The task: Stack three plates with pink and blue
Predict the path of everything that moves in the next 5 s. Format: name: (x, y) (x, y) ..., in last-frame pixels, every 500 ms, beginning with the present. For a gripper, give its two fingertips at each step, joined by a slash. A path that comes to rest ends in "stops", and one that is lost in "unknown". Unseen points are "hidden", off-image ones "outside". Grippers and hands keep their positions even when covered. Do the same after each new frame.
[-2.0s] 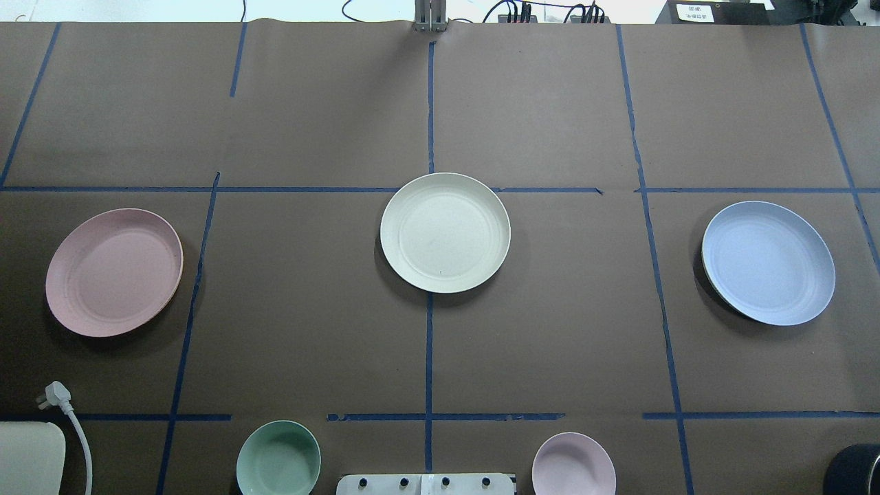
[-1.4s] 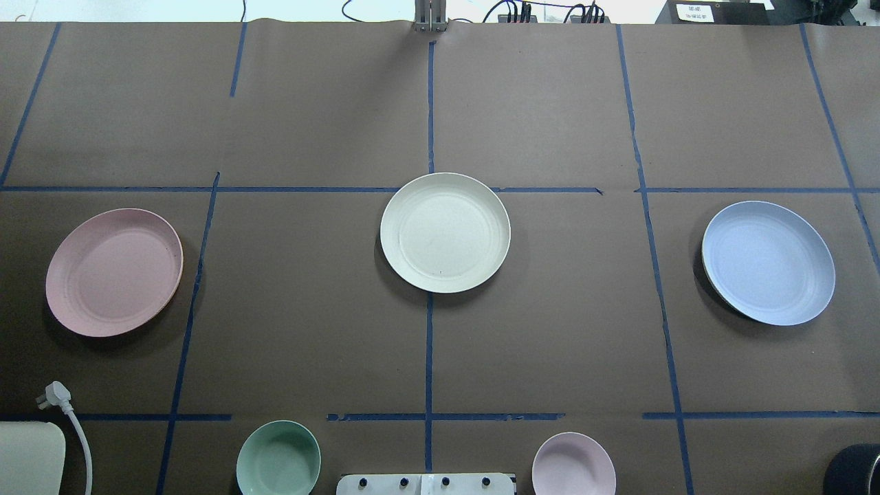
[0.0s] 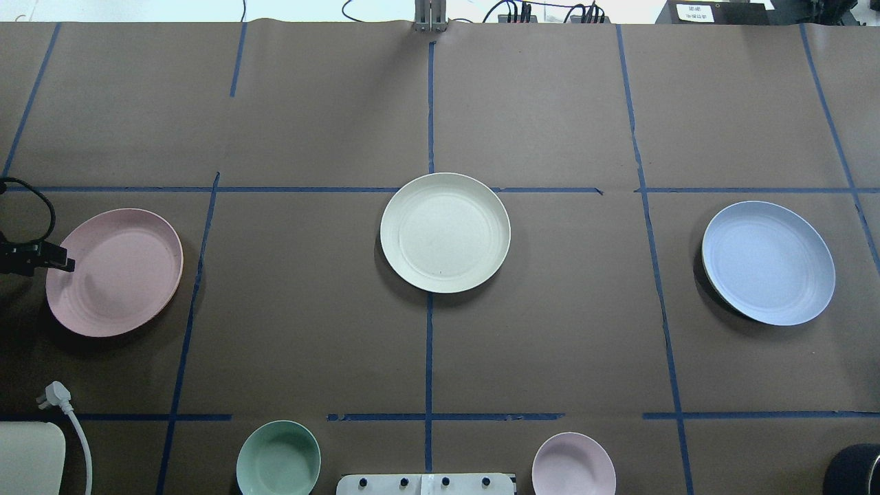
pink plate: (114, 272) (114, 272) (200, 243) (344, 195) (422, 217) (442, 228) stops
robot's left gripper: (24, 271)/(67, 266) (53, 272)/(59, 271) (109, 247)/(111, 246) (271, 208)/(273, 207) (363, 236)/(366, 235) (347, 242)/(368, 236) (189, 221)/(241, 220) outside outside outside outside
robot's right gripper: outside outside outside outside outside outside outside outside outside (875, 268)/outside (830, 269)/(870, 270)

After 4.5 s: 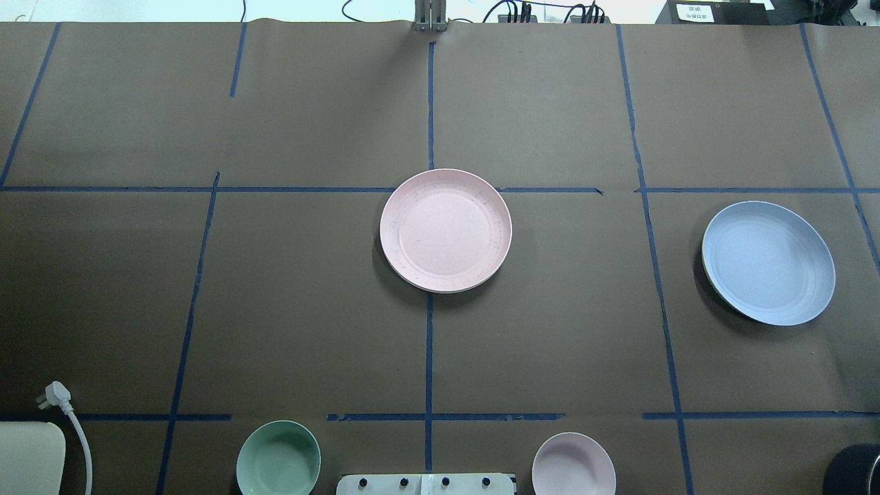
light blue plate: (769, 263) (769, 263) (769, 263) (769, 263) (735, 256) (666, 237) (556, 229) (468, 243) (445, 242) (445, 231) (445, 228)
robot's right gripper: (878, 267)/outside (832, 270)/(873, 271) (796, 263)/(832, 263) (801, 269)/(818, 269) (793, 262)/(797, 262) (710, 228)/(713, 229) (568, 239)/(571, 240) (507, 258)/(510, 259) (513, 245)/(516, 246) (523, 230)/(544, 235) (650, 180)/(698, 179)

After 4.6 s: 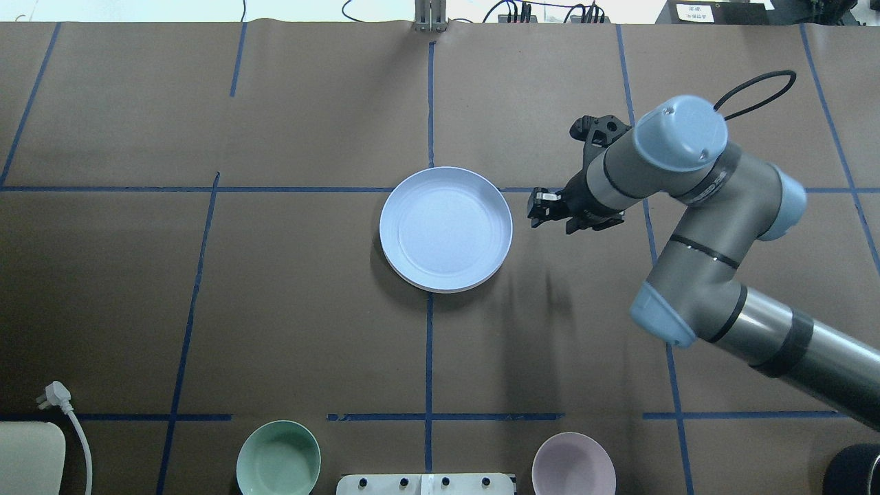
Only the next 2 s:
robot's right gripper: (536, 221)/(565, 226) (706, 175)/(754, 170) outside outside outside

